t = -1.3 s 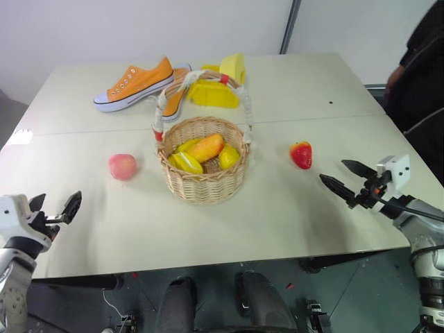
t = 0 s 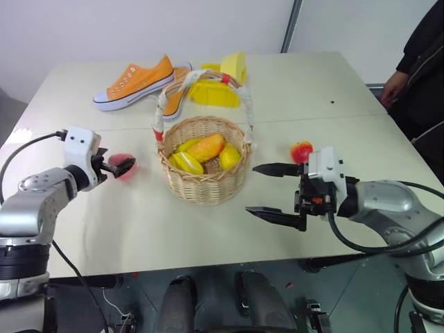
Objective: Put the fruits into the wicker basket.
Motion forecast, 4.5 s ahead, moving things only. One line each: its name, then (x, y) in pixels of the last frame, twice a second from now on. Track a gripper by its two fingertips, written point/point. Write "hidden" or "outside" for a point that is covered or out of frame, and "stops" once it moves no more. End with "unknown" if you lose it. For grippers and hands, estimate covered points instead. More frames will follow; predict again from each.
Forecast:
pink peach: (122, 167) (113, 169) (161, 155) (211, 161) (220, 171) (220, 171) (220, 171) (217, 173) (233, 167) hidden
red and yellow strawberry: (301, 155) (301, 155) (301, 155) (304, 155) (309, 154) (266, 146) (222, 151) (211, 158) (224, 151) (297, 131)
wicker basket: (204, 150) (204, 150) (204, 150) (204, 150) (204, 150) (204, 150) (204, 150) (204, 150) (224, 142) (301, 121)
orange mango: (205, 148) (205, 148) (205, 148) (205, 148) (205, 148) (205, 148) (205, 148) (205, 148) (224, 144) (302, 127)
yellow lemon: (229, 157) (229, 157) (229, 157) (229, 157) (229, 157) (229, 157) (229, 157) (229, 157) (247, 153) (317, 139)
yellow starfruit: (187, 164) (187, 164) (187, 164) (187, 164) (187, 164) (187, 164) (187, 164) (187, 164) (203, 156) (276, 129)
yellow banana: (186, 148) (186, 148) (186, 148) (186, 148) (186, 148) (186, 148) (186, 148) (186, 148) (205, 143) (283, 122)
left gripper: (135, 159)/(117, 160) (125, 164)/(107, 160) (172, 153)/(155, 142) (216, 165)/(199, 143) (223, 183)/(206, 155) (190, 177)/(171, 152) (170, 171)/(149, 148) (179, 170)/(158, 146) (184, 171)/(164, 147) (190, 170)/(171, 146)
right gripper: (245, 208)/(252, 169) (249, 197)/(258, 158) (262, 177)/(275, 142) (286, 158)/(307, 139) (298, 153)/(317, 146) (252, 154)/(268, 139) (214, 157)/(231, 131) (225, 146)/(245, 124) (262, 120)/(275, 112) (342, 114)/(349, 106)

